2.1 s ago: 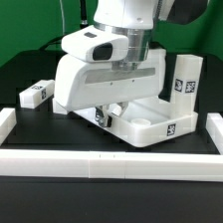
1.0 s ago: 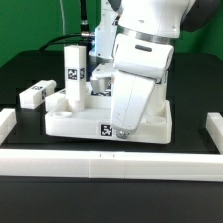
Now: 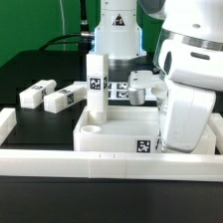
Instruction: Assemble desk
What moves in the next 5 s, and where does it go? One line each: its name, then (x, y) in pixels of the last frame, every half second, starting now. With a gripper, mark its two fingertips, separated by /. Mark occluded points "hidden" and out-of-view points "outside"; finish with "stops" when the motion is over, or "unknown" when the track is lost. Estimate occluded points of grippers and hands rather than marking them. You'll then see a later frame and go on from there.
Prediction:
white desk top: (144, 129) (150, 130) stops
gripper: (163, 151)/(163, 149) (167, 153)/(167, 151) (162, 144)/(162, 129) (133, 113)/(138, 97) (126, 108)/(133, 93) (86, 106)/(113, 95) (74, 102)/(112, 98) (19, 87)/(61, 89) (26, 91)/(68, 96) (1, 89)/(37, 92) (6, 90)/(39, 94)

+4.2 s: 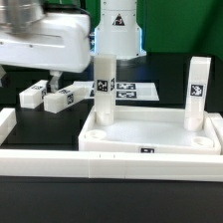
gripper: (14, 87)/(52, 91) (2, 89)/(37, 93) (16, 90)/(45, 93) (19, 90)/(48, 92) (30, 85)/(55, 90) (34, 91)/(60, 96) (40, 89)/(66, 94) (38, 93)/(63, 98) (38, 93)/(63, 98) (36, 92)/(62, 97) (39, 93)/(65, 98)

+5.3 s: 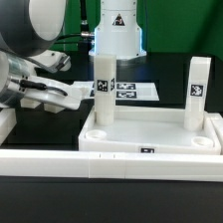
white desk leg: (64, 98) (64, 98) (64, 98) (60, 93) (54, 87) (49, 86) (45, 89) (42, 92) (59, 85) (75, 79) (112, 75)
gripper: (39, 95)/(65, 100) (40, 101)/(66, 107) (47, 104)/(62, 107) (47, 103)/(59, 106) (33, 89)/(46, 91) (30, 92)/(42, 93) (27, 80)/(43, 81) (24, 82)/(39, 83) (24, 67)/(42, 69) (41, 55)/(61, 56) (84, 45)/(104, 45)

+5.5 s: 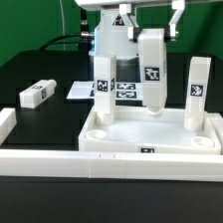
white desk leg: (153, 71) (154, 73) (184, 85) (197, 91) (205, 95) (208, 99) (208, 103) (210, 106) stops
gripper: (133, 41)/(155, 40) (137, 42)/(160, 41) (181, 54)/(203, 53) (198, 59)/(220, 59) (197, 61)/(219, 61) (203, 64)/outside (201, 70)/outside (204, 73)/outside (205, 73)/outside (191, 72)/outside (194, 54)/outside

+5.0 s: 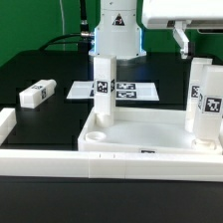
gripper: (194, 54)/outside (189, 66)/outside (194, 73)/outside (192, 79)/outside (204, 80)/outside (204, 79)/outside (204, 79)/outside (203, 80)/(219, 82) (204, 80)/(217, 83) (190, 79)/outside (186, 80)/outside

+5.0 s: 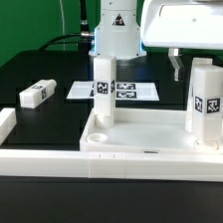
white desk top: (151, 134) (151, 134) (151, 134) (151, 134) (151, 134) (150, 134) (149, 133) (147, 133) (145, 131) (143, 130) (141, 129)
white desk leg: (208, 106) (208, 106) (208, 106) (208, 106) (208, 106) (207, 106) (205, 107) (203, 107) (199, 107) (196, 107) (192, 108)
gripper: (186, 80)/outside (186, 80)/outside (180, 74)/outside (184, 73)/outside (183, 75)/outside (183, 78)/outside (194, 77)/(214, 76) (194, 76)/(216, 77) (193, 75)/(215, 78) (196, 76)/(213, 80) (192, 77)/(204, 82)

